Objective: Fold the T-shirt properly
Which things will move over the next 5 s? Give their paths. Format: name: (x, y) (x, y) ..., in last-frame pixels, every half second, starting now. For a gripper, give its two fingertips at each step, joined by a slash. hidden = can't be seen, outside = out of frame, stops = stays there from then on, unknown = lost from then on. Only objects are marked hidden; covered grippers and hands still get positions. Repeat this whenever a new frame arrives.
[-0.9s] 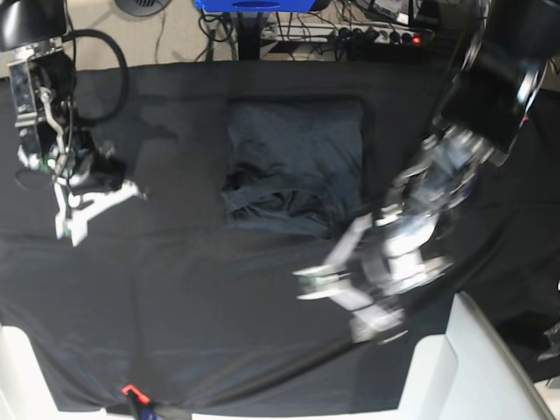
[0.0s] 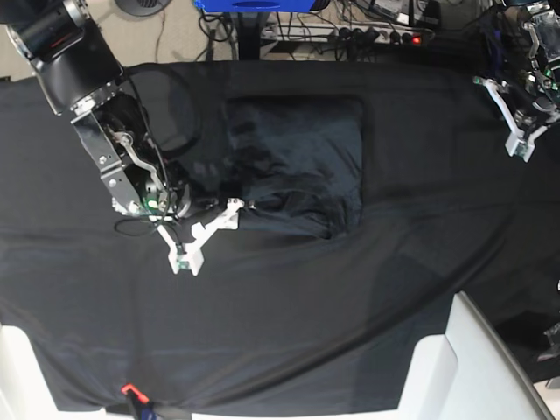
robot's left gripper: (498, 116)/(498, 116) (497, 120)/(497, 120) (497, 119)/(497, 119) (497, 119)/(497, 119) (485, 106)/(485, 106) (485, 109)/(485, 109) (455, 129)/(455, 129) (367, 174)/(367, 174) (341, 151)/(341, 151) (360, 134)/(360, 134) (358, 152)/(358, 152)
robot's right gripper: (235, 220)/(204, 218) (244, 220)/(223, 217) (240, 213)/(238, 212) (251, 236)/(249, 236) (277, 238)/(276, 238) (264, 233)/(263, 233) (275, 238)/(234, 240) (143, 230)/(142, 229) (129, 214)/(129, 214) stops

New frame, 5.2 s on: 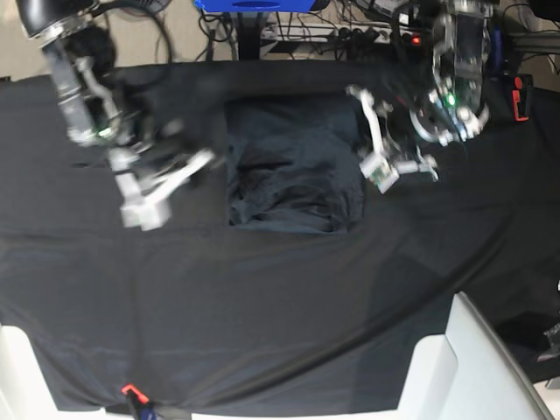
robot's left gripper: (355, 153)/(355, 153) (350, 128)/(350, 128) (355, 113)/(355, 113) (357, 139)/(357, 139) (483, 119)/(483, 119) (507, 95)/(507, 95) (506, 96)/(506, 96) (505, 95)/(505, 95) (500, 93)/(500, 92) (453, 47)/(453, 47) outside
robot's right gripper: (192, 189)/(192, 189) (272, 137)/(272, 137) (264, 118)/(264, 118) (262, 106)/(262, 106) (277, 137)/(276, 137) (257, 138)/(257, 138) (267, 158)/(267, 158) (240, 207)/(239, 207) (245, 222)/(244, 222) (140, 103)/(140, 103) outside

